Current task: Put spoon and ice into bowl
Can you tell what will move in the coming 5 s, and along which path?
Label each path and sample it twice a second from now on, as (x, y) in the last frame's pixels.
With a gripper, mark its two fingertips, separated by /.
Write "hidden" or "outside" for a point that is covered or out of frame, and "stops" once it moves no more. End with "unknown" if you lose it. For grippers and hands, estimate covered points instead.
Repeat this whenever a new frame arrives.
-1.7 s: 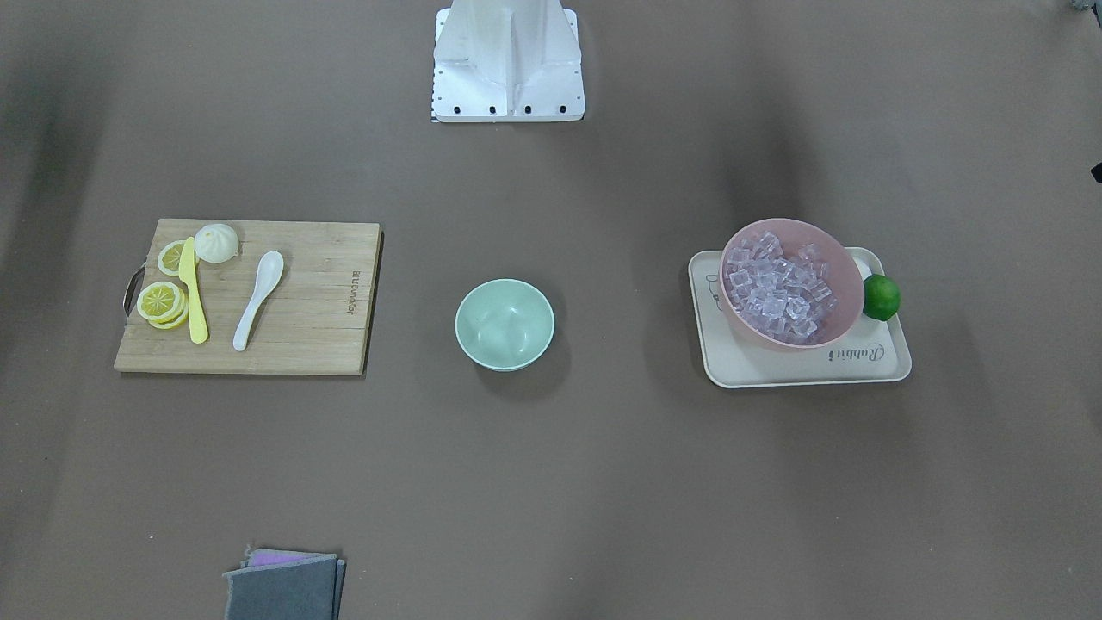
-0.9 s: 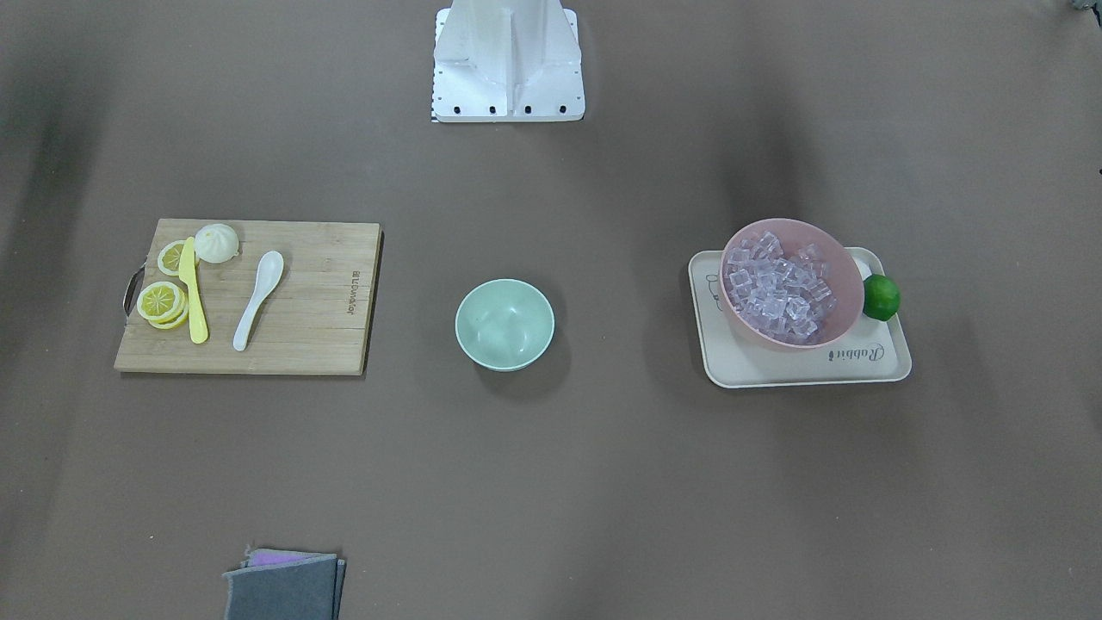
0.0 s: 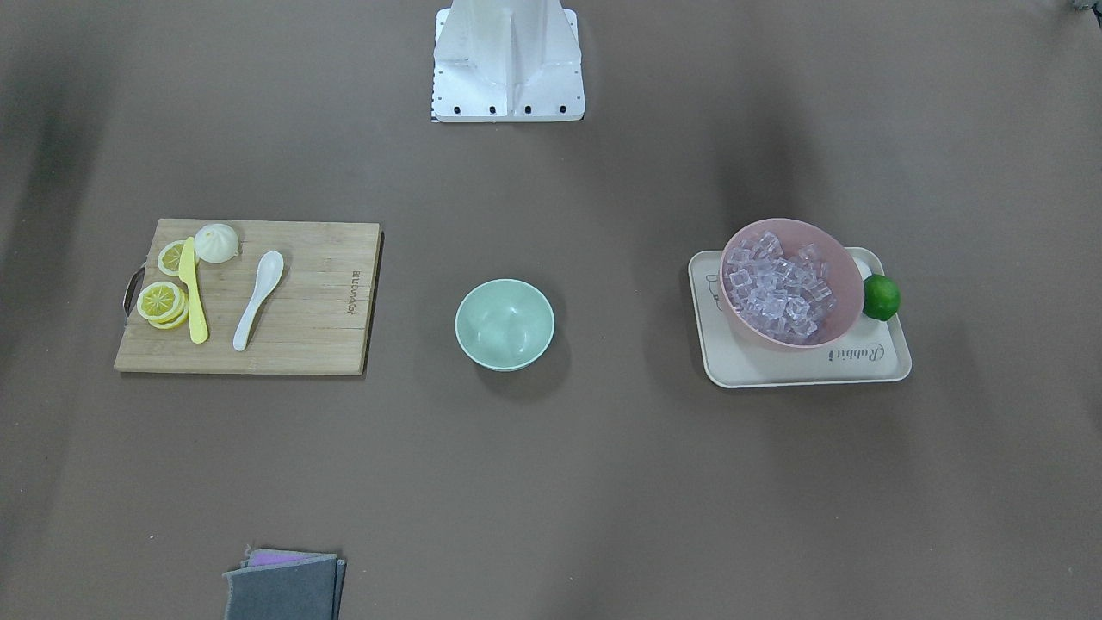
robot's left gripper: outside outside outside outside outside outside (1078, 249)/(1022, 250) (1005, 276)/(948, 281) (970, 280)/(913, 286) (955, 284)/(898, 290) (951, 284)/(895, 291)
robot's right gripper: outside outside outside outside outside (10, 214)/outside (180, 263)/(120, 266) (245, 289)/(192, 288) (267, 319)/(216, 317) (261, 323)/(219, 320) (258, 320)/(247, 319)

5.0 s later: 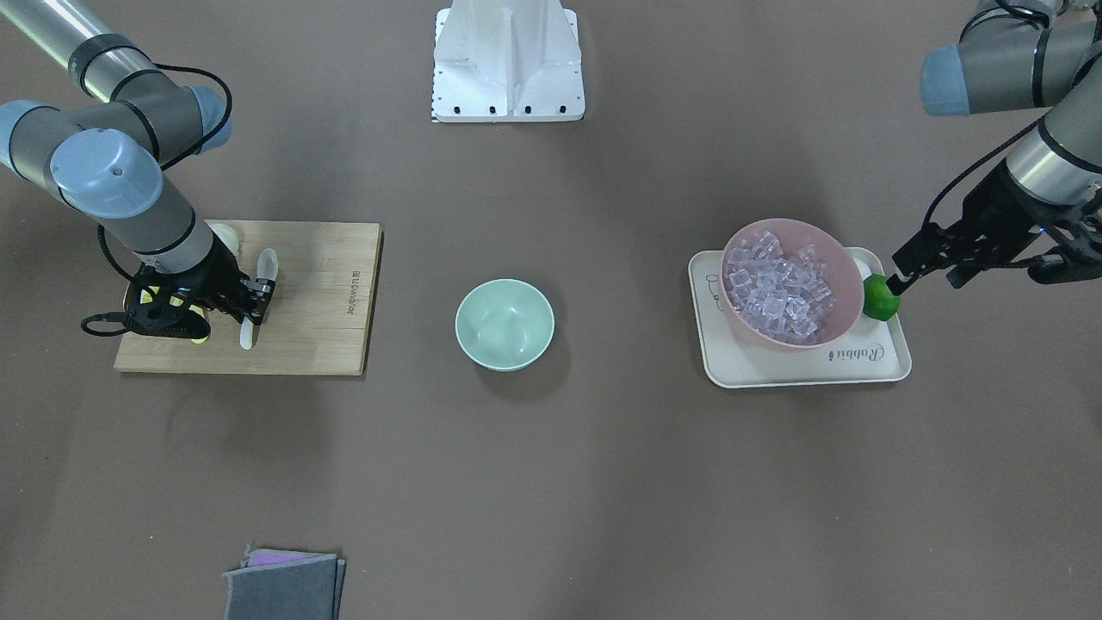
white spoon: (260, 294) (338, 306) (415, 317) (466, 326) (477, 333) (489, 340) stops
robot's left gripper: (951, 284)/(894, 291) (937, 280)/(881, 286) (893, 279)/(837, 285) (880, 280)/(823, 285) (844, 278)/(785, 281) (821, 279)/(764, 277) (825, 296)/(765, 288) (796, 299)/(737, 285) (802, 310)/(745, 289) (804, 315)/(747, 294) (800, 322)/(744, 301)
robot's right gripper: (260, 320)/(249, 319) (316, 323)/(305, 321) (425, 332)/(414, 329) (470, 356)/(460, 352) (484, 363)/(460, 353) (484, 369)/(429, 348) (421, 358)/(363, 342) (340, 349)/(280, 338) (312, 342)/(251, 330) (269, 320)/(202, 310) (246, 313)/(177, 303)

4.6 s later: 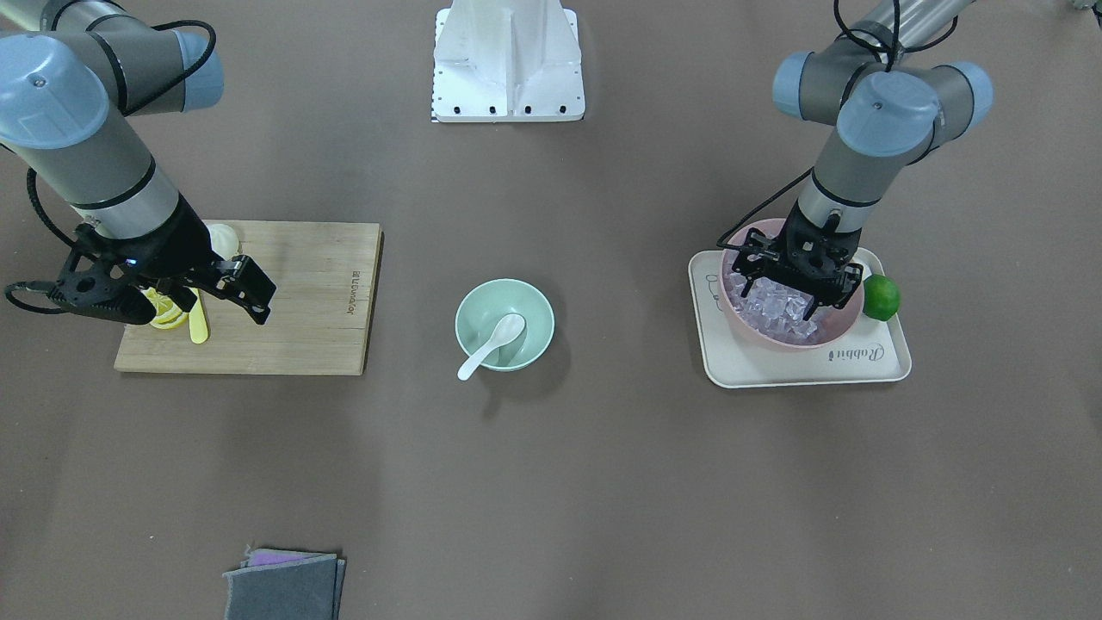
clear ice cube: (764, 298) (762, 299) (760, 300) (759, 299) (739, 289) (635, 292) (530, 296) (522, 301) (518, 307) stops
clear ice cube: (775, 308) (773, 308) (771, 307) (771, 305) (753, 293) (649, 295) (544, 296) (535, 309) (531, 323) (527, 336) (527, 336)
robot's left gripper: (804, 316)/(747, 295) (800, 322)/(744, 302) (791, 322)/(747, 306) (776, 312)/(749, 302) (783, 299)/(753, 289) (667, 294)/(636, 288) (551, 305)/(520, 304) (538, 310)/(487, 309) (604, 316)/(535, 311) (847, 293)/(773, 274) outside/(1031, 227)
robot's right gripper: (264, 318)/(196, 307) (242, 310)/(173, 301) (236, 304)/(167, 295) (237, 297)/(168, 290) (214, 291)/(146, 284) (140, 283)/(67, 282) (20, 265)/outside outside outside outside outside

